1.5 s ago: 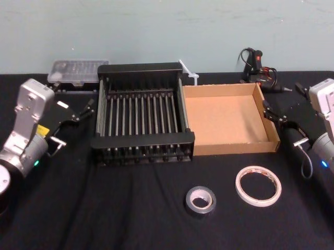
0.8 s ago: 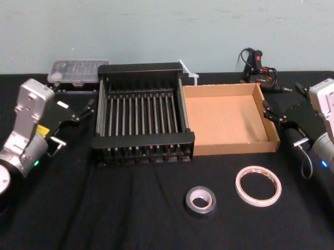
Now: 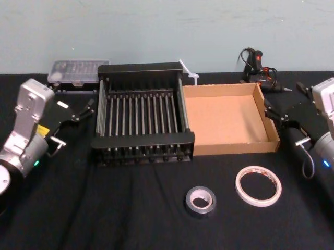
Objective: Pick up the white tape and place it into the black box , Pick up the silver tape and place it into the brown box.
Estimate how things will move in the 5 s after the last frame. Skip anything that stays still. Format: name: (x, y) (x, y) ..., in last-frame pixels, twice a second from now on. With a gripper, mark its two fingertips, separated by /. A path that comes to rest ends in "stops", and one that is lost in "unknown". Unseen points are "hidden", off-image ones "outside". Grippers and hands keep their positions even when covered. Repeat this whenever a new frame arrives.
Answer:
robot's right gripper: (268, 100)/(299, 86) (277, 109)/(308, 94) (280, 138)/(310, 122) (273, 166)/(301, 150) (265, 175)/(292, 160) (260, 181)/(286, 166) (260, 182)/(285, 168) (260, 183)/(285, 169) (260, 183)/(285, 169) (260, 184)/(285, 170) (263, 181)/(281, 171)

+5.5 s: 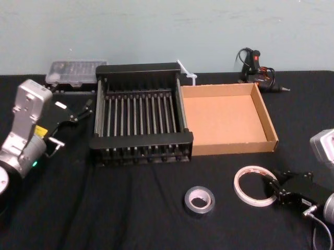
white tape roll: (256, 186) (260, 191) (260, 190) (262, 174) (263, 156) (256, 141) (234, 120) (205, 111) (183, 105) (166, 103) (160, 103)
robot's right gripper: (270, 178)/(276, 175) (272, 178)/(275, 176) (273, 176)/(276, 175) (276, 161)/(279, 160) (277, 144)/(280, 143) (271, 130)/(274, 128) (248, 107)/(251, 106) (217, 95)/(219, 93) (195, 89)/(198, 87) (178, 87)/(181, 85) (174, 86)/(176, 84)

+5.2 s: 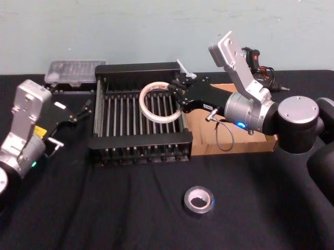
white tape roll: (160, 103) (155, 129) stops
robot's right gripper: (174, 87)/(177, 84) (169, 90)/(180, 80) (164, 95)/(185, 76) (167, 93)/(189, 74) (191, 95)/(215, 77) (216, 136)/(239, 116) (216, 170)/(237, 148) (209, 190)/(228, 166) (205, 198)/(223, 175) (202, 200)/(220, 177) (200, 200)/(218, 177)

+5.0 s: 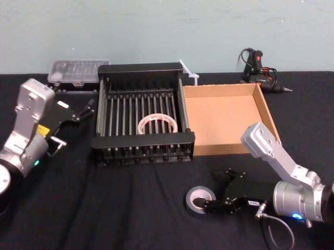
silver tape roll: (200, 202) (200, 202) (200, 202) (200, 202) (201, 201) (204, 196) (213, 173) (227, 135) (231, 116) (232, 111) (231, 114)
robot's right gripper: (200, 200)/(218, 177) (198, 200)/(216, 177) (199, 199)/(216, 177) (202, 195)/(212, 180) (207, 190)/(210, 185) (208, 188)/(211, 184) (219, 165)/(222, 162) (236, 126)/(241, 123) (238, 108)/(242, 106) (238, 104)/(243, 103) (237, 104)/(243, 102)

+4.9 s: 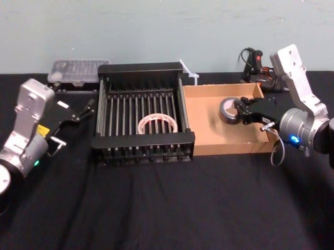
silver tape roll: (232, 111) (228, 126) stops
robot's right gripper: (238, 104)/(243, 102) (232, 106)/(247, 100) (227, 109)/(252, 98) (232, 103)/(259, 90) (252, 111)/(283, 97) (261, 123)/(293, 111) stops

